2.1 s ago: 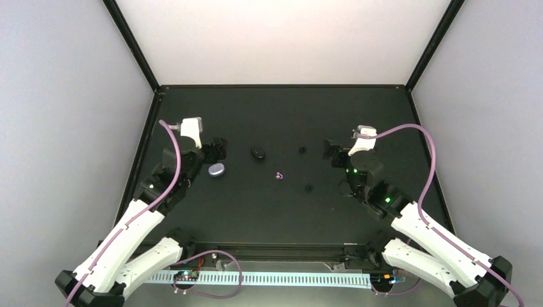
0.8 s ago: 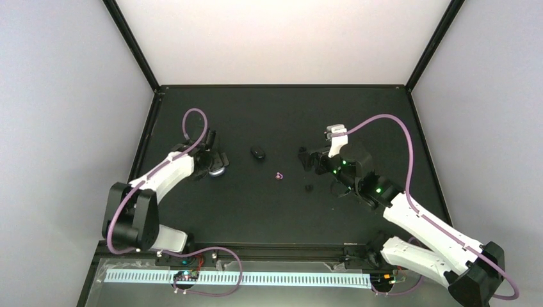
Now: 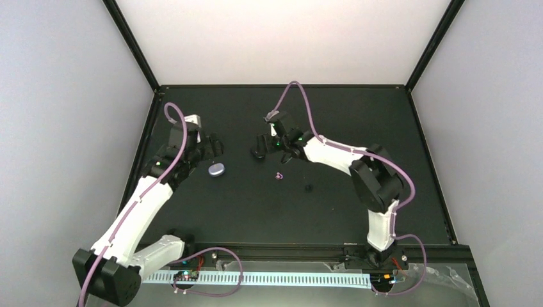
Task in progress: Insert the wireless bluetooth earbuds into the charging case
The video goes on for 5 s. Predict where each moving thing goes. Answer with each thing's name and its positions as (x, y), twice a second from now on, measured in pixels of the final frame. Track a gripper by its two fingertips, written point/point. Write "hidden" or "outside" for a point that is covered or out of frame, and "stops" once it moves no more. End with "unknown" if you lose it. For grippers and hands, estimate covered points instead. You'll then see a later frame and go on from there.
black charging case: (258, 153) (258, 153) (258, 153) (261, 155) (273, 163) (284, 171) (289, 177) (282, 178) (279, 179) stops
left gripper: (222, 152)/(215, 135) (223, 154)/(217, 139) (224, 154)/(218, 140) (228, 156)/(223, 142) (242, 164)/(238, 153) (255, 172)/(253, 163) (268, 178)/(268, 171) (278, 179)/(277, 172) stops
right gripper: (260, 153)/(257, 137) (256, 156)/(251, 140) (255, 158)/(248, 144) (258, 161)/(251, 149) (270, 170)/(267, 158) (282, 179)/(283, 167) (287, 185)/(290, 173) (282, 185)/(284, 174) (279, 185)/(282, 175) (276, 186)/(279, 175) (274, 187)/(278, 174)

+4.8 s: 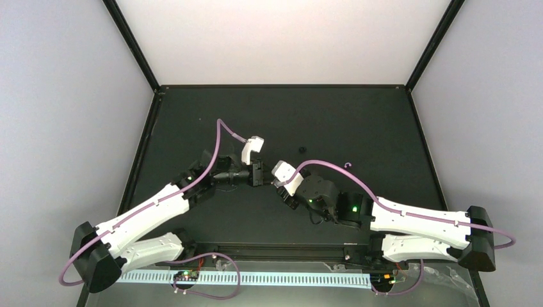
black charging case: (275, 180) (276, 177) (273, 168) (270, 176) (267, 177) (263, 178) (262, 179) (263, 179) stops
left gripper: (279, 181)/(278, 173) (281, 180)/(280, 172) (276, 174)/(273, 166) (271, 183)/(271, 175) (268, 184)/(267, 177) (265, 186)/(264, 178) (264, 187)/(263, 179) (266, 187)/(265, 179) (268, 189)/(266, 180) stops
right gripper: (275, 186)/(277, 176) (273, 188)/(278, 171) (284, 188)/(302, 162) (283, 189)/(291, 169) (278, 188)/(283, 172) (273, 187)/(275, 175) (269, 187)/(271, 176) (271, 187)/(274, 170) (271, 187)/(276, 166) (272, 185)/(279, 162) (275, 177)/(282, 156)

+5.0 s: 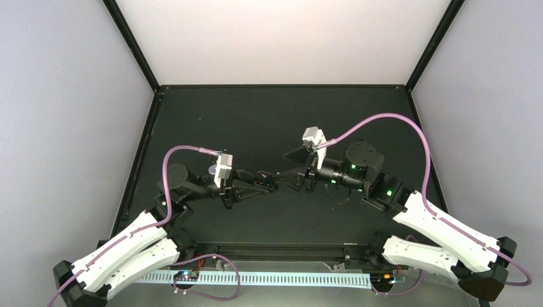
black charging case: (266, 181) (265, 180) (266, 181) (268, 183) (269, 184) (269, 184) (272, 179) (278, 171) (288, 165) stops
left gripper: (270, 192)/(268, 182) (267, 191)/(266, 182) (269, 192)/(267, 183) (271, 195)/(270, 186) (271, 196)/(270, 186) (271, 196)/(271, 187) (271, 199)/(266, 178) (271, 200)/(266, 175) (277, 189)/(276, 171) (286, 178)/(283, 162) (288, 177)/(284, 161)
right gripper: (275, 176)/(283, 156) (275, 177)/(284, 156) (273, 178)/(278, 161) (274, 179)/(274, 169) (274, 179)/(273, 173) (273, 179)/(271, 176) (276, 175)/(274, 172) (282, 167)/(281, 163) (292, 165)/(290, 156) stops

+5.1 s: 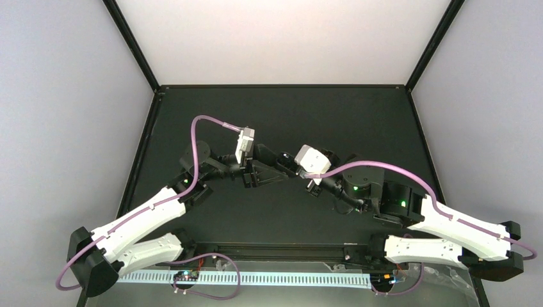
black charging case: (287, 165) (287, 165) (287, 165) (287, 165) (287, 165) (287, 165) (278, 167) (265, 171) (254, 175) (254, 178) (254, 181)
left gripper: (288, 177)/(284, 161) (291, 177)/(288, 165) (291, 177)/(288, 166) (292, 177)/(289, 167) (292, 177)/(290, 167) (293, 176)/(290, 167) (284, 179)/(281, 170) (271, 182)/(268, 174) (262, 185)/(259, 177) (262, 188)/(259, 179) (262, 192)/(257, 182)
right gripper: (292, 165)/(290, 157) (292, 165)/(290, 157) (292, 165)/(290, 157) (292, 165)/(290, 157) (292, 165)/(290, 157) (291, 167)/(293, 156) (291, 169)/(300, 150) (292, 166)/(310, 141) (298, 153)/(317, 139) (302, 166)/(312, 157) (335, 162)/(335, 153)

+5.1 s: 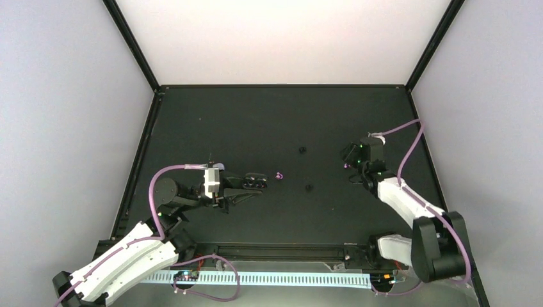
right gripper: (344, 161)/(341, 152) (346, 164)/(341, 155) (347, 166)/(338, 156) (347, 166)/(337, 157) (347, 166)/(338, 158) (348, 166)/(339, 159) (346, 164)/(336, 158) (347, 166)/(336, 160) (347, 167)/(337, 164) stops

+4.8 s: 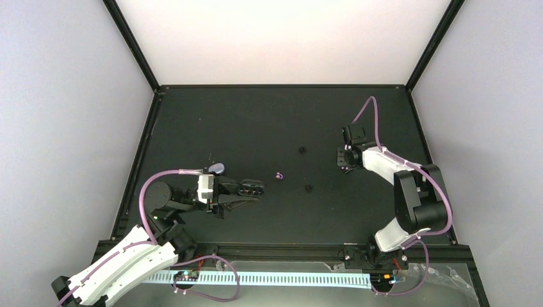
purple earbud: (344, 167) (344, 167) (344, 167) (344, 167) (344, 167) (344, 167) hidden (305, 150) (298, 159) (287, 176) (283, 190)
right gripper: (345, 167)/(338, 165) (344, 167)/(337, 165) (344, 167)/(336, 165) (344, 167)/(337, 165) (344, 167)/(337, 165) (344, 167)/(337, 165) (341, 166)/(336, 164) (317, 157)/(314, 153) (300, 161)/(298, 157) (288, 177)/(286, 173) (285, 192)/(282, 188)

